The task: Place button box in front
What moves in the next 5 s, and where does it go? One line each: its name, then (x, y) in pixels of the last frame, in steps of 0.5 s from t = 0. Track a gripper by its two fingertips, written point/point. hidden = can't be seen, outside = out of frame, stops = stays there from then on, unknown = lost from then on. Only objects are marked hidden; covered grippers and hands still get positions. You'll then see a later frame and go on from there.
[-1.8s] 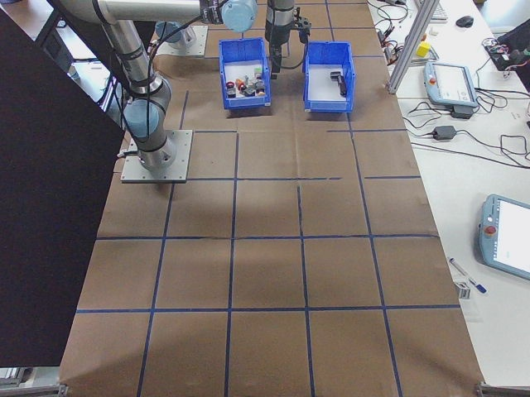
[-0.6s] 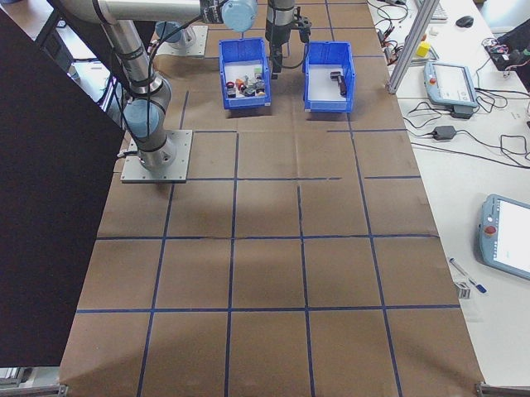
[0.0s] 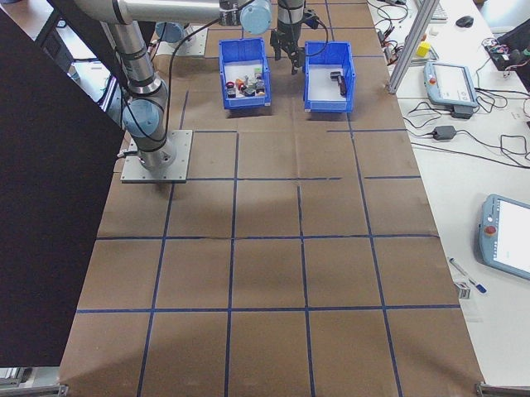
blue bin with buttons: (244, 74) (244, 74) (244, 74) (244, 74) (244, 74) (244, 74) (244, 74) (245, 73) (258, 63) (284, 57) (328, 59)
blue bin with black parts: (329, 76) (329, 76) (329, 76) (329, 76) (329, 76) (329, 76) (336, 75) (344, 76) (346, 103) (337, 125) (311, 139)
right gripper: (294, 74)/(277, 60) (301, 67)/(282, 58) (309, 60)/(287, 56) (316, 53)/(292, 54) (316, 60)/(297, 61) (316, 68)/(302, 69) (319, 65)/(310, 65) (321, 63)/(318, 63) (321, 87)/(318, 87) (312, 107)/(308, 107) (287, 122)/(283, 122)
left gripper: outside outside outside (205, 38)/(229, 38) (206, 48)/(229, 47) (207, 58)/(229, 57) (214, 61)/(227, 60) (221, 63)/(225, 63) (233, 50)/(238, 50) (258, 44)/(262, 44) (301, 49)/(305, 49)

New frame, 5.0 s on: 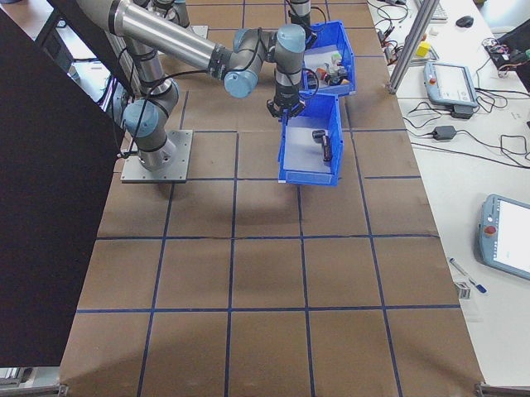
blue bin with buttons: (328, 59) (331, 70) (333, 78) (331, 80) stops
blue bin with black parts: (311, 139) (308, 142) (302, 143) (292, 141) (282, 139) (274, 135) (269, 125) (266, 113) (263, 102) (260, 91) (260, 90)
right gripper: (287, 122)/(283, 122) (284, 126)/(280, 126) (278, 128)/(274, 128) (268, 126)/(264, 126) (258, 124)/(255, 124) (250, 120)/(247, 120) (246, 111)/(243, 111) (244, 100)/(241, 100) (242, 88)/(238, 88) (240, 78)/(236, 78) (247, 75)/(235, 74)
left gripper: (301, 49)/(305, 49) (305, 61)/(309, 61) (305, 64)/(311, 65) (295, 49)/(306, 52) (285, 33)/(301, 39) (277, 22)/(297, 29) outside outside outside outside outside

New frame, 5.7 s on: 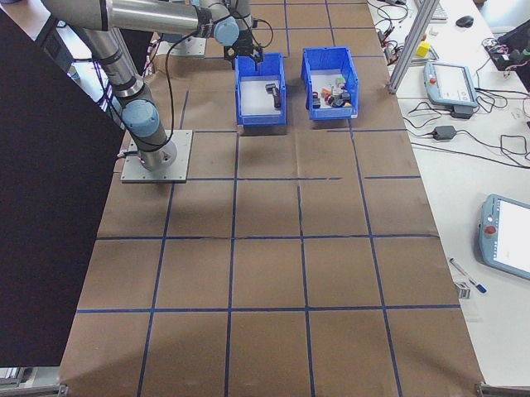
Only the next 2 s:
right gripper: (257, 69)/(233, 69) (270, 71)/(252, 66) (284, 72)/(271, 63) (293, 74)/(287, 61) (289, 78)/(290, 65)

